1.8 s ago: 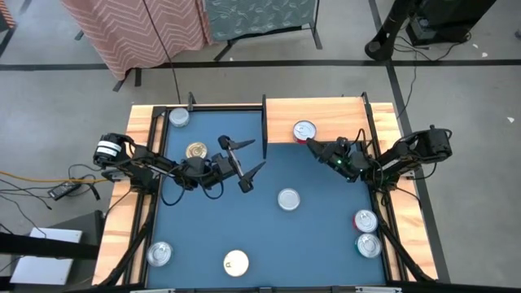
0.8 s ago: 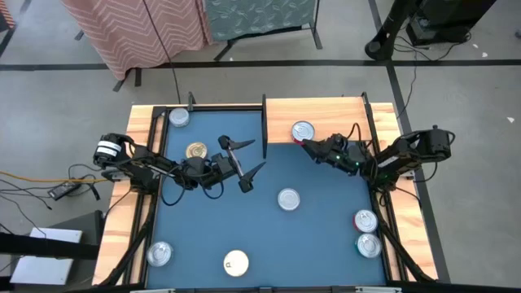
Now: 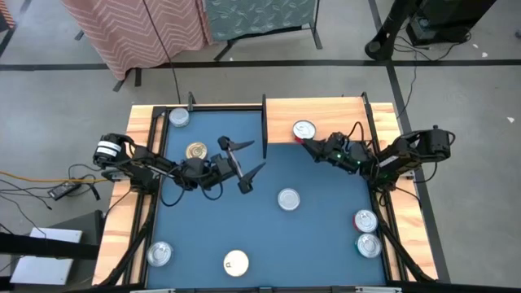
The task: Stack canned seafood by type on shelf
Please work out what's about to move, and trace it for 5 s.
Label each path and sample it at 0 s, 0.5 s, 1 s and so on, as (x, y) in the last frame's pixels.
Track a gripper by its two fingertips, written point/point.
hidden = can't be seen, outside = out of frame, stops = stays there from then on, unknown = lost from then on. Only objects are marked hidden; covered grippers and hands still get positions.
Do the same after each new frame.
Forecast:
robot's right gripper: (302, 139)/(301, 142) (300, 142)/(299, 145) (299, 148)/(298, 150) (299, 149)/(298, 149) (299, 146)/(299, 146) (300, 144)/(300, 144) (301, 142)/(301, 141) (299, 148)/(299, 148) (298, 163)/(298, 162) (294, 192)/(294, 191) (316, 197)/(316, 196)

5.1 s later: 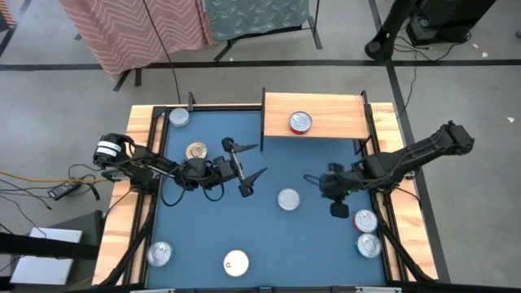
pink can with silver lid: (365, 221) (365, 221) (364, 222) (361, 221) (355, 220) (355, 221) (356, 221) (357, 221) (354, 220) (350, 218) (347, 217)
robot's right gripper: (325, 198)/(325, 197) (349, 215)/(349, 215) (360, 220)/(360, 219) (356, 224)/(356, 224) (345, 218)/(345, 218) (345, 218)/(345, 218) (348, 214)/(348, 214) (359, 216)/(359, 216) (360, 223)/(360, 223) (352, 225)/(352, 225) (342, 220)/(342, 220)

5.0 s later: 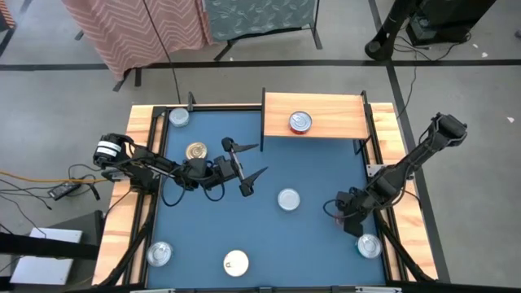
pink can with silver lid: (347, 217) (337, 215) (328, 213) (320, 211) (320, 208) (316, 195) (311, 189) stops
robot's right gripper: (342, 220)/(342, 220) (330, 220)/(330, 220) (316, 214)/(316, 214) (315, 203)/(315, 203) (316, 199)/(316, 199) (313, 190)/(313, 190) (314, 190)/(314, 190) (329, 196)/(329, 192) (323, 191)/(326, 182) (320, 191)/(321, 180) (298, 175)/(299, 164)

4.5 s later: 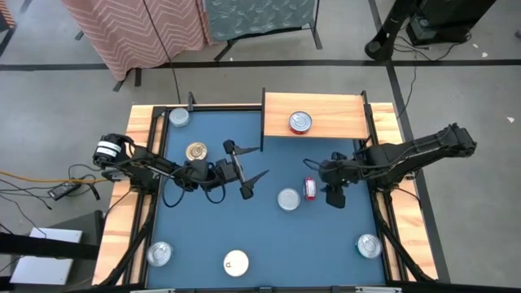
robot's left gripper: (260, 149)/(269, 171) (260, 149)/(269, 171) (261, 151)/(269, 173) (261, 151)/(269, 173) (261, 151)/(269, 173) (261, 151)/(269, 173) (261, 151)/(269, 173) (261, 151)/(269, 173) (261, 150)/(269, 172) (260, 145)/(269, 166) (246, 118)/(262, 136)
robot's right gripper: (320, 191)/(321, 180) (298, 175)/(299, 164) (304, 182)/(307, 171) (313, 192)/(317, 178) (310, 195)/(317, 179) (313, 190)/(312, 174) (314, 178)/(320, 164) (309, 161)/(321, 153) (299, 180)/(310, 174) (305, 184)/(316, 178) (320, 167)/(332, 163)

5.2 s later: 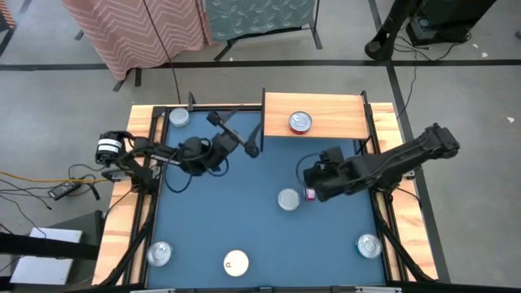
pink can with silver lid: (310, 189) (310, 189) (310, 189) (310, 189) (310, 189) hidden (307, 190) (307, 190) (308, 190) (313, 180) (315, 153)
robot's left gripper: (243, 103)/(262, 119) (241, 80)/(263, 94) (234, 70)/(260, 83) (233, 66)/(260, 79) (234, 66)/(260, 79) (234, 66)/(261, 80) (234, 66)/(261, 80) (234, 67)/(261, 81) (234, 67)/(261, 81) (236, 67)/(262, 81) (252, 84)/(273, 98)
robot's right gripper: (312, 169)/(324, 165) (303, 184)/(313, 182) (307, 193)/(319, 190) (305, 196)/(316, 194) (307, 193)/(317, 191) (306, 188)/(316, 186) (300, 193)/(309, 191) (303, 192)/(308, 190) (304, 193)/(309, 190) (312, 182)/(317, 176) (314, 155)/(318, 148)

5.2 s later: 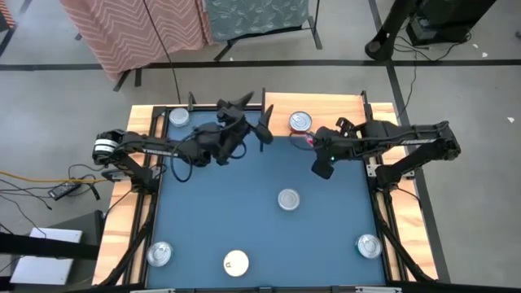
pink can with silver lid: (316, 142) (314, 129) (312, 118) (305, 119) (302, 114) stops
robot's left gripper: (252, 93)/(271, 105) (240, 121)/(250, 132) (238, 139)/(239, 148) (238, 146)/(235, 155) (238, 146)/(235, 155) (238, 146)/(235, 155) (237, 146)/(235, 155) (237, 146)/(235, 155) (237, 146)/(235, 155) (237, 144)/(235, 154) (231, 137)/(228, 150)
robot's right gripper: (317, 150)/(321, 143) (317, 134)/(320, 127) (315, 125)/(317, 118) (307, 132)/(307, 124) (304, 123)/(305, 115) (305, 119)/(305, 111) (304, 121)/(304, 114) (305, 127)/(305, 117) (309, 130)/(309, 120) (293, 139)/(296, 134) (273, 164)/(273, 163)

